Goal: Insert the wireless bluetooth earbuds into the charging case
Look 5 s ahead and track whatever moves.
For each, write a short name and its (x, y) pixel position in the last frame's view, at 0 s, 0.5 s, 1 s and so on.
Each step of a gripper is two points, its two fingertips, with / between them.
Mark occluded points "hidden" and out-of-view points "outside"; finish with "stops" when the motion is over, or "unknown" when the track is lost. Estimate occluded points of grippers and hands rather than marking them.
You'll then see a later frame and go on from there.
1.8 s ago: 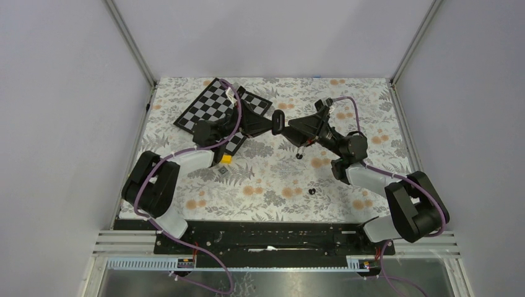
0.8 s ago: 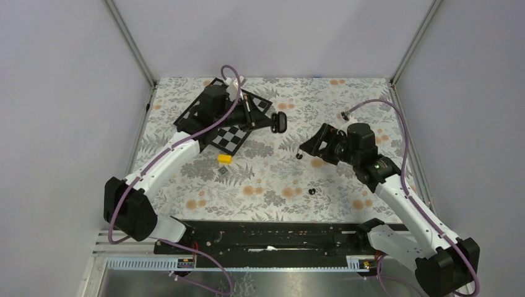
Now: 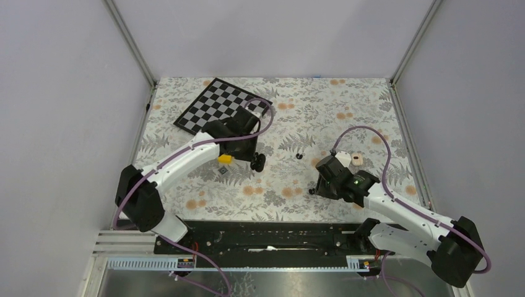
black charging case: (258, 162) (263, 161) (266, 160) (266, 159) (267, 158) (269, 156) (272, 153) (270, 150) stops
robot's left gripper: (253, 160)/(254, 160) (261, 159)/(262, 159) (261, 158)/(262, 158) (261, 157)/(262, 158) (261, 157)/(262, 157) (252, 156)/(269, 159) (237, 147)/(255, 148) (254, 152)/(263, 148) (258, 150)/(259, 142) (268, 153)/(268, 147) (271, 153)/(270, 147)
robot's right gripper: (316, 190)/(323, 192) (281, 168)/(295, 172) (267, 163)/(276, 166) (266, 163)/(272, 165) (265, 161)/(269, 163) (268, 160)/(272, 162) (273, 156)/(274, 158) (272, 152)/(271, 155) stops

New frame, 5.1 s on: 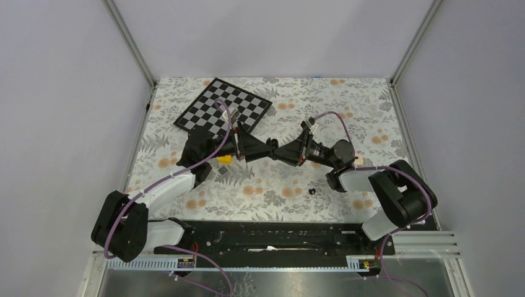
black charging case: (272, 148) (274, 150) (275, 151) (282, 140) (284, 150) (286, 152) (287, 151) (288, 151) (280, 147) stops
robot's left gripper: (271, 152)/(271, 147) (271, 148)/(272, 145) (269, 148)/(274, 143) (256, 141)/(266, 138) (264, 151)/(280, 151) (268, 150)/(284, 150) (263, 150)/(279, 151) (246, 142)/(258, 140) (258, 150)/(260, 147) (270, 149)/(269, 146) (275, 147)/(273, 145)
robot's right gripper: (273, 151)/(272, 154) (274, 152)/(272, 155) (274, 153)/(273, 156) (279, 137)/(284, 138) (283, 155)/(289, 156) (284, 155)/(290, 155) (285, 156)/(291, 156) (287, 154)/(292, 154) (280, 149)/(282, 150) stops

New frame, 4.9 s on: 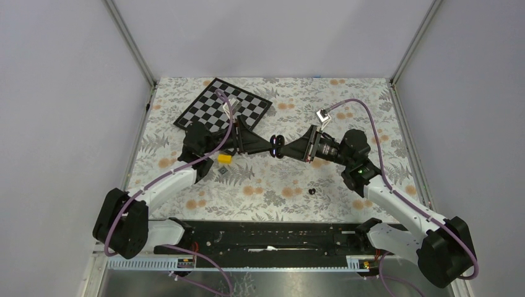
black charging case: (276, 146) (277, 146) (277, 147) (277, 147) (275, 150) (273, 162) (272, 167) stops
robot's left gripper: (274, 146)/(272, 144) (277, 145)/(276, 144) (277, 145)/(277, 144) (277, 145)/(277, 145) (273, 148)/(274, 147) (271, 163)/(272, 162) stops
robot's right gripper: (278, 149)/(279, 150) (278, 151)/(279, 151) (278, 150)/(279, 151) (278, 150)/(279, 151) (283, 154)/(293, 157) (313, 188)/(323, 190) (312, 191)/(314, 191) (313, 190)/(316, 191) (309, 186)/(314, 188) (310, 186)/(312, 187) (308, 184)/(310, 185)

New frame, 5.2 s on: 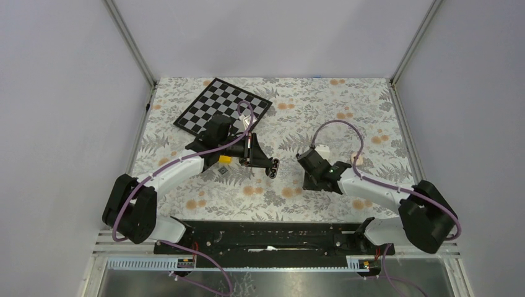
robot's right gripper: (306, 184)/(308, 185) (297, 179)/(301, 179) (296, 179)/(302, 178) (297, 181)/(301, 181) (294, 179)/(299, 179) (293, 176)/(298, 176) (306, 174)/(310, 175) (301, 176)/(305, 177) (300, 176)/(302, 176) (295, 176)/(298, 176) (297, 176)/(298, 176)

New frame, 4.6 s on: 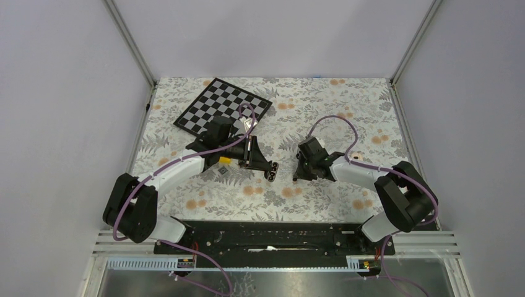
black charging case: (272, 171) (273, 172) (274, 173) (274, 172) (276, 167) (280, 164) (282, 163) (282, 162) (282, 162) (277, 162) (267, 160)
black earbud: (295, 178) (297, 173) (298, 168) (296, 166) (295, 164) (291, 160) (285, 159) hidden hidden hidden hidden
robot's left gripper: (270, 169)/(272, 168) (270, 168)/(272, 168) (271, 168)/(273, 168) (275, 169)/(277, 171) (273, 164)/(275, 166) (281, 160)/(284, 160) (282, 160)/(284, 159) (282, 159)/(284, 158) (282, 160)/(284, 159) (271, 155)/(273, 154) (262, 157)/(265, 156)
robot's right gripper: (295, 176)/(297, 176) (298, 173)/(299, 173) (305, 157)/(306, 157) (295, 163)/(296, 163) (294, 161)/(295, 161) (292, 157)/(292, 157) (289, 155)/(290, 156) (287, 155)/(288, 155) (285, 152)/(291, 153) (304, 152)/(313, 155) (298, 155)/(305, 156)

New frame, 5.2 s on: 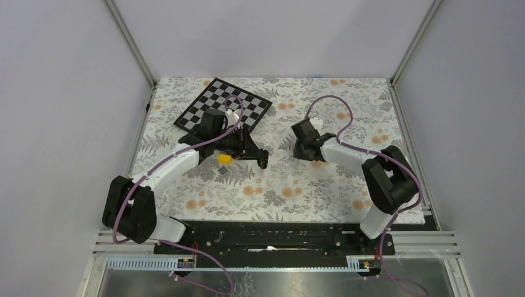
robot's right gripper: (297, 154)/(302, 156) (297, 155)/(303, 156) (296, 153)/(302, 154) (294, 154)/(300, 154) (292, 153)/(298, 153) (296, 152)/(299, 152) (298, 147)/(298, 147) (299, 142)/(299, 142) (298, 152)/(301, 152) stops

